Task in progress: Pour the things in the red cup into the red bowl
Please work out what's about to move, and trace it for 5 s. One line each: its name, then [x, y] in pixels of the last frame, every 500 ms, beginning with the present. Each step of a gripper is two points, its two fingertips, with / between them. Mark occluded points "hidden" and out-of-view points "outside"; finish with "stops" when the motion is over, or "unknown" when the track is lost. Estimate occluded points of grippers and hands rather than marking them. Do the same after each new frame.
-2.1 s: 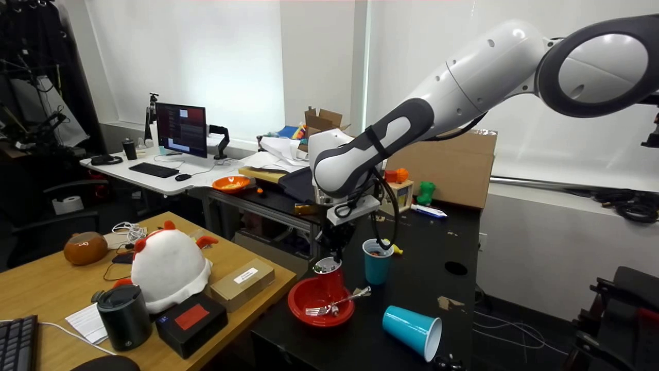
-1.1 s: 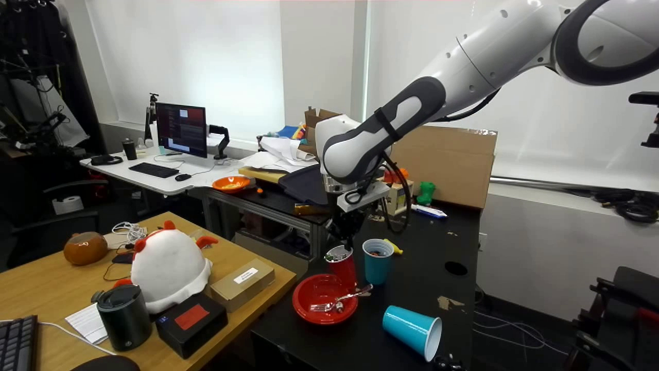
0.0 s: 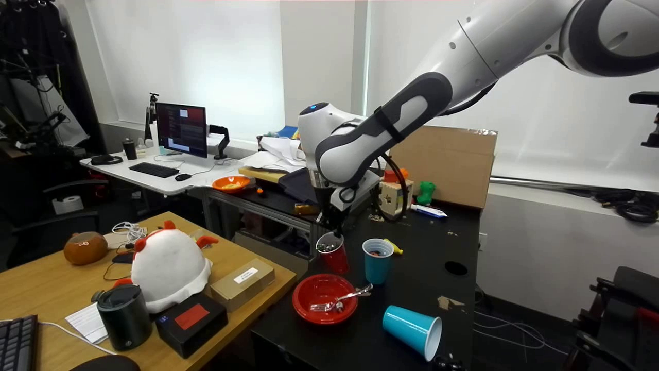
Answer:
red plastic cup: [334, 254] [327, 247] [327, 242] [329, 245] [330, 246] [330, 246] [331, 245] [327, 243] [324, 239] stops
gripper: [339, 235]/[338, 235] [332, 227]/[331, 228] [332, 223]/[331, 224] [334, 230]/[334, 231] [334, 227]/[333, 228] [335, 227]/[335, 228] [336, 230]/[335, 231] [333, 227]/[333, 228] [329, 225]/[328, 226] [324, 223]/[323, 224] [323, 229]/[322, 230]

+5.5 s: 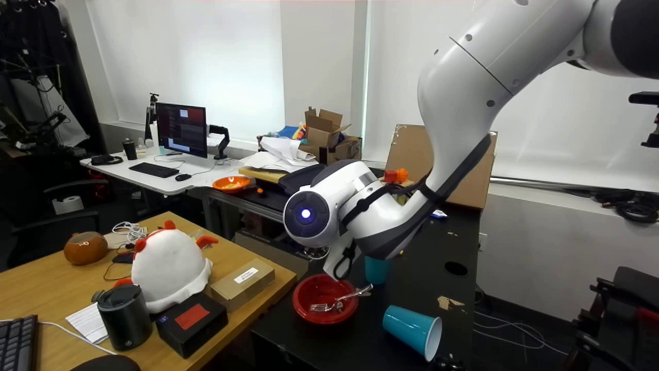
gripper: [325, 234]/[324, 235] [329, 235]/[329, 236] [331, 242]/[330, 243] [333, 245]/[332, 246] [336, 247]/[336, 248] [340, 255]/[340, 256] [334, 247]/[334, 248] [326, 241]/[325, 242] stops

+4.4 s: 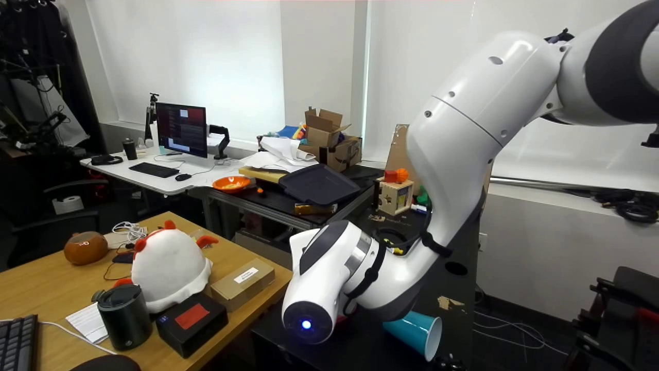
red plastic cup: hidden hidden hidden hidden hidden [323, 236] [322, 233] [319, 227] [321, 220] [322, 215] [324, 211]
gripper: [324, 244]/[323, 245] [326, 243]/[325, 244] [326, 242]/[325, 243] [323, 241]/[323, 242] [326, 239]/[325, 240] [329, 234]/[329, 235] [328, 233]/[327, 234] [324, 226]/[324, 227] [325, 221]/[325, 222] [327, 217]/[327, 218] [329, 215]/[328, 216]

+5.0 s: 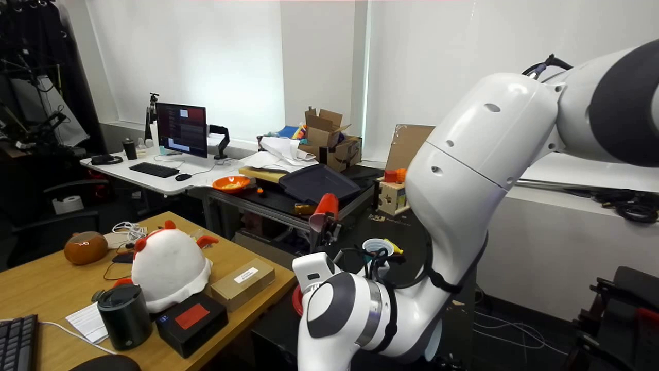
red plastic cup: [324, 211] [324, 210] [331, 213] [348, 222] [349, 217] [349, 219] [349, 225] [346, 229] [343, 232] [340, 236] [338, 239]
gripper: [329, 215]/[328, 216] [329, 214]/[329, 215] [334, 216]/[333, 217] [350, 224]/[350, 225] [352, 220]/[351, 221] [353, 222]/[353, 223] [354, 228]/[353, 229] [353, 227]/[353, 228] [348, 235]/[347, 236] [347, 236]/[346, 237] [344, 241]/[343, 241]

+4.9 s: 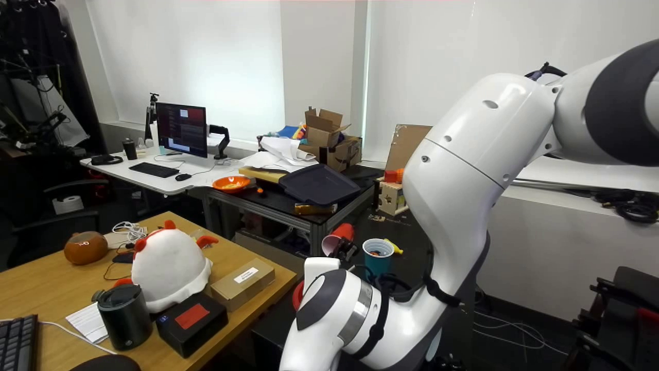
red plastic cup: [338, 239] [338, 240] [331, 254] [330, 256] [328, 262] [328, 268] [332, 269] [340, 269] stops
gripper: [344, 241]/[343, 241] [346, 241]/[345, 242] [338, 255]/[337, 256] [337, 261]/[336, 262] [337, 263]/[336, 264] [336, 270]/[335, 270] [343, 266]/[342, 266] [352, 259]/[351, 259] [363, 257]/[350, 258] [371, 257]/[341, 258] [366, 261]/[334, 262]

